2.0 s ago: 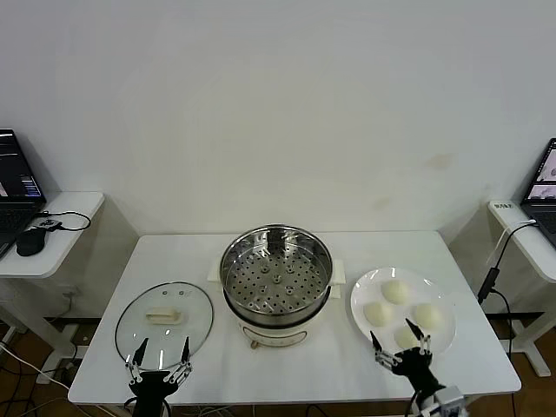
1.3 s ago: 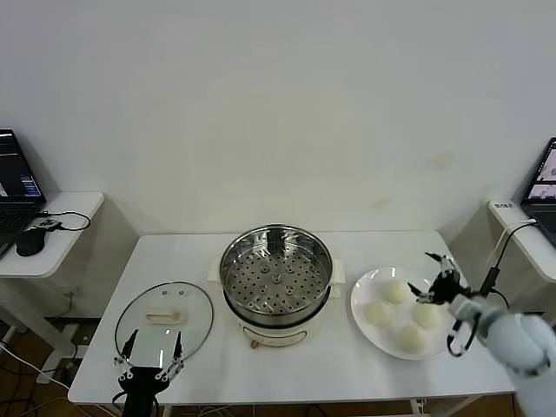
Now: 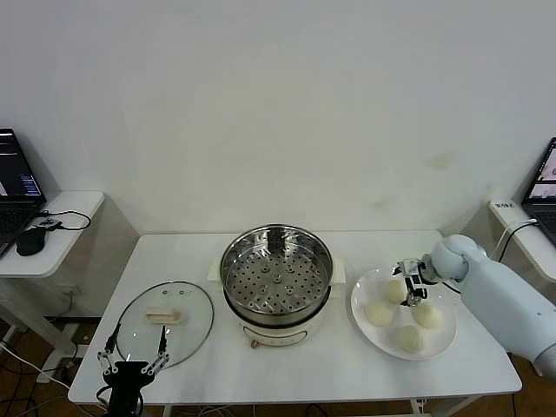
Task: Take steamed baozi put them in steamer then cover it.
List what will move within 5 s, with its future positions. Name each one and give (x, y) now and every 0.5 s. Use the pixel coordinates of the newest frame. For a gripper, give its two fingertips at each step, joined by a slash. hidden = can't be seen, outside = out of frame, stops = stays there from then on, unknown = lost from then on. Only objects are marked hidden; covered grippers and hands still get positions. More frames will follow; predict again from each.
white baozi: (396, 291) (395, 290) (393, 273) (364, 234) (325, 222) (291, 235) (277, 246) stops
robot's left gripper: (121, 322)/(165, 325) (118, 320)/(163, 323) (117, 317)/(162, 319) (114, 314)/(159, 314) (108, 311)/(154, 310) (105, 312)/(151, 309) (105, 314)/(151, 311) (106, 313)/(153, 310) (107, 307)/(153, 306) (112, 307)/(158, 307) (113, 315)/(158, 314)
robot's right gripper: (398, 275)/(402, 302) (398, 280)/(402, 300) (396, 261)/(400, 281) (351, 206)/(356, 229) (289, 209)/(301, 231) (273, 230)/(292, 245) (269, 240)/(290, 251) (265, 233)/(292, 249) (305, 212)/(323, 241) (380, 243)/(391, 275) (396, 280)/(406, 311)

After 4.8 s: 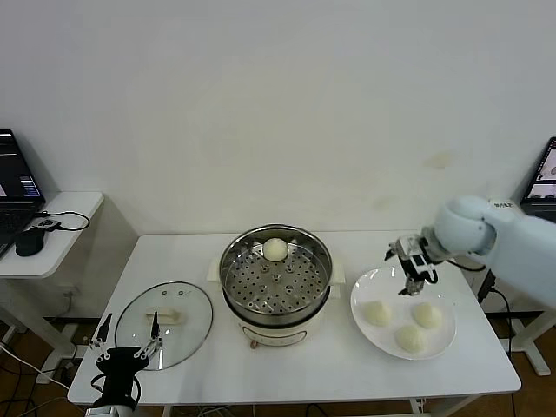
white baozi: (378, 314) (378, 314) (378, 314) (377, 312) (364, 278) (347, 236) (281, 245) (253, 261) (248, 267) stops
robot's left gripper: (112, 312)/(157, 311) (113, 317)/(157, 316) (111, 317)/(155, 316) (110, 318)/(154, 316) (112, 314)/(157, 313) (110, 310)/(156, 309) (105, 308)/(150, 306) (105, 307)/(151, 305) (105, 303)/(150, 302) (107, 302)/(153, 301) (107, 305)/(153, 306)
robot's right gripper: (394, 267)/(404, 300) (392, 291)/(401, 322) (381, 297)/(389, 326) (378, 299)/(384, 322) (383, 265)/(387, 290) (332, 221)/(335, 248) (273, 237)/(275, 263) (253, 251)/(255, 276) (260, 243)/(263, 274) (325, 235)/(335, 268) (396, 270)/(407, 304)

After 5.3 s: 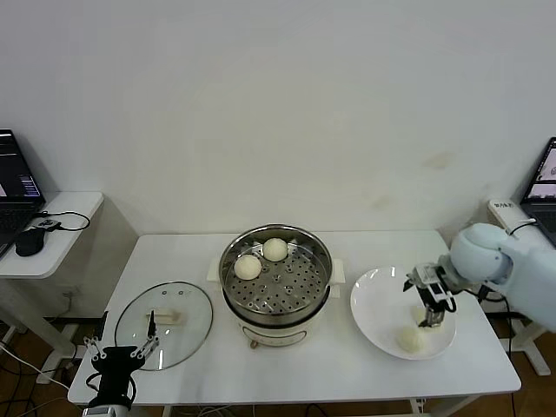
white baozi: (410, 339) (411, 339) (412, 339) (412, 336) (407, 316) (376, 266) (316, 247) (279, 277) (268, 288) stops
robot's left gripper: (108, 309)/(154, 309) (106, 311)/(152, 311) (106, 311)/(152, 311) (107, 311)/(152, 311) (107, 307)/(154, 307) (106, 304)/(153, 304) (94, 307)/(143, 305) (88, 309)/(137, 306) (87, 310)/(136, 307) (91, 307)/(140, 304) (95, 302)/(143, 300)
robot's right gripper: (411, 296)/(422, 329) (416, 319)/(427, 352) (413, 325)/(422, 354) (413, 326)/(420, 350) (409, 303)/(414, 326) (377, 241)/(382, 265) (306, 235)/(315, 258) (270, 270)/(286, 289) (262, 280)/(280, 295) (264, 256)/(290, 281) (345, 236)/(360, 268)

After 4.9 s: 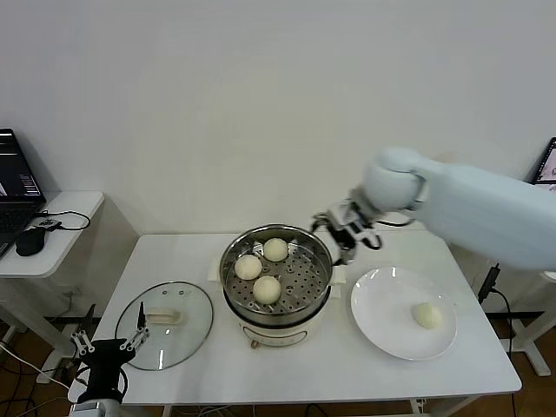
white baozi: (427, 315) (427, 315) (427, 315) (426, 315) (420, 306) (394, 269) (367, 231) (312, 247) (296, 260) (297, 269) (298, 271)
robot's right gripper: (325, 233)/(342, 266) (401, 265)/(410, 298) (434, 294)/(440, 326) (434, 302)/(438, 332) (430, 303)/(432, 325) (428, 277)/(430, 298) (368, 221)/(368, 245) (311, 237)/(311, 261) (305, 250)/(304, 273) (305, 249)/(304, 280) (305, 229)/(300, 262)

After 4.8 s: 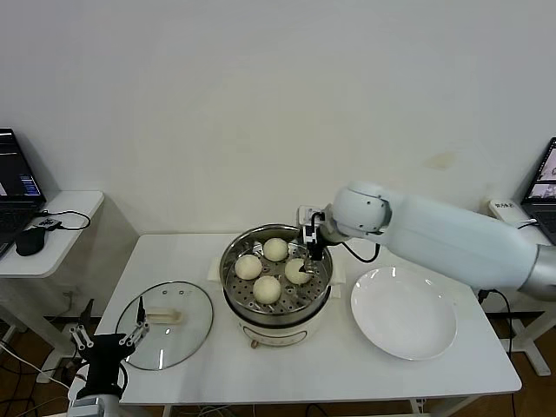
glass lid with cream handle: (164, 325) (164, 325) (164, 325) (164, 325) (164, 325) (164, 325) (164, 325) (164, 325) (156, 321) (142, 315) (142, 301)
robot's left gripper: (93, 297)/(142, 295) (96, 298)/(144, 296) (107, 304)/(152, 304) (121, 306)/(156, 322) (155, 309)/(167, 332) (156, 299)/(162, 322) (155, 288)/(159, 310) (158, 283)/(163, 305) (162, 290)/(164, 301) (151, 289)/(152, 291) (124, 272)/(126, 274)
robot's right gripper: (305, 237)/(303, 270) (304, 215)/(291, 247) (351, 219)/(322, 240) (426, 279)/(390, 286) (464, 304)/(425, 306) (477, 322)/(437, 322) (480, 331)/(440, 331) (476, 335)/(436, 335) (473, 336)/(433, 337) (468, 334)/(428, 336) (460, 331)/(421, 334)

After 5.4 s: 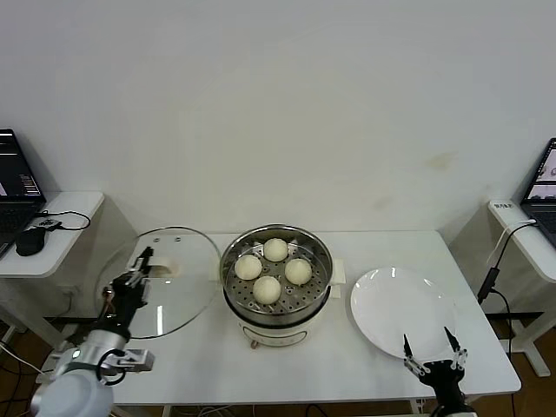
glass lid with cream handle: (158, 281) (195, 275) (232, 268) (268, 262) (271, 264) (274, 266) stops
robot's left gripper: (147, 247)/(149, 249) (200, 239)/(201, 242) (238, 230)/(239, 232) (267, 228)/(267, 231) (277, 233)/(277, 235) (279, 236)/(279, 238) (277, 236)/(278, 239) (270, 233)/(273, 251) (219, 258)/(245, 283) (166, 298)/(209, 305) (150, 330)/(191, 327)
robot's right gripper: (451, 330)/(412, 335) (436, 333)/(399, 338) (432, 336)/(395, 341) (428, 338)/(392, 343) (426, 339)/(390, 345) (422, 341)/(387, 347) (419, 341)/(384, 347) (418, 342)/(383, 348) (415, 339)/(380, 347) stops

